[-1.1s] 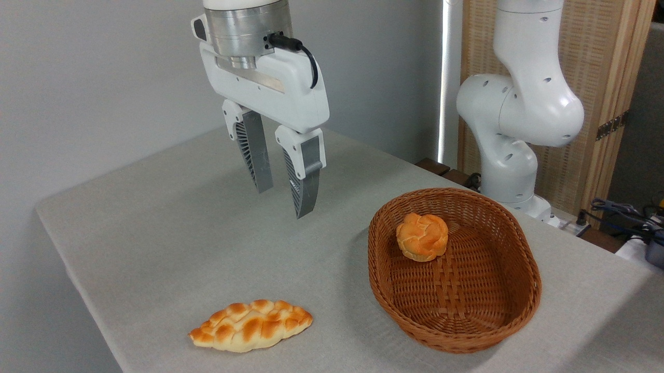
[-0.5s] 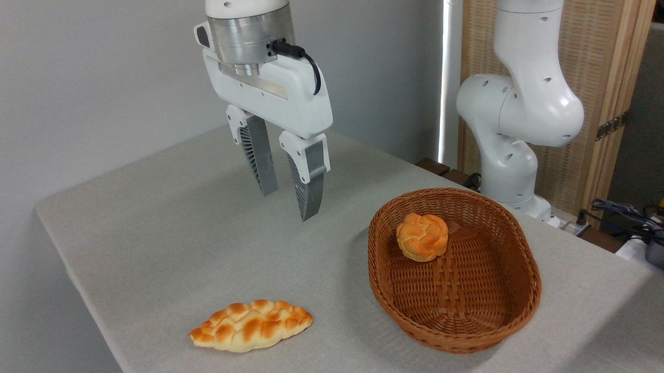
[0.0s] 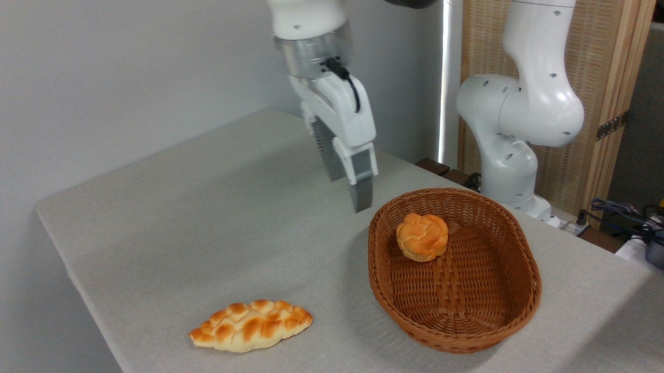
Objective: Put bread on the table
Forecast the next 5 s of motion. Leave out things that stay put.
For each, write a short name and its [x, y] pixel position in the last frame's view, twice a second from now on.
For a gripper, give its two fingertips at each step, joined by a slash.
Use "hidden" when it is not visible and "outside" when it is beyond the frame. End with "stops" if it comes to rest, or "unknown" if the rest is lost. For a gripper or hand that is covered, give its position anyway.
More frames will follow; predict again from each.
round golden bread roll: [422, 237] [422, 237] [422, 237] [421, 237] [421, 236] [419, 232] [369, 214] [292, 217] [264, 243] [256, 266] [252, 276]
white gripper with gray fingers: [362, 209]/[338, 179] [411, 225]/[402, 195] [424, 246]/[414, 216] [426, 249]/[419, 224] [425, 247]/[420, 230] [421, 236]/[418, 226] [370, 216]/[370, 208] [291, 220]/[297, 211] [262, 240]/[271, 223] [254, 249]/[266, 217] [261, 244]/[262, 209]

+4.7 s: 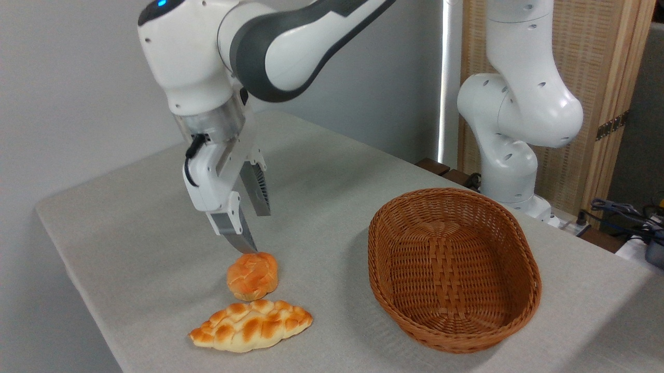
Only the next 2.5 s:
white gripper with gray fingers: [250, 253]/[264, 214] [269, 239]/[260, 205] [288, 225]/[257, 195] [295, 220]/[258, 192] [299, 217]/[260, 191] [302, 216]/[261, 190]

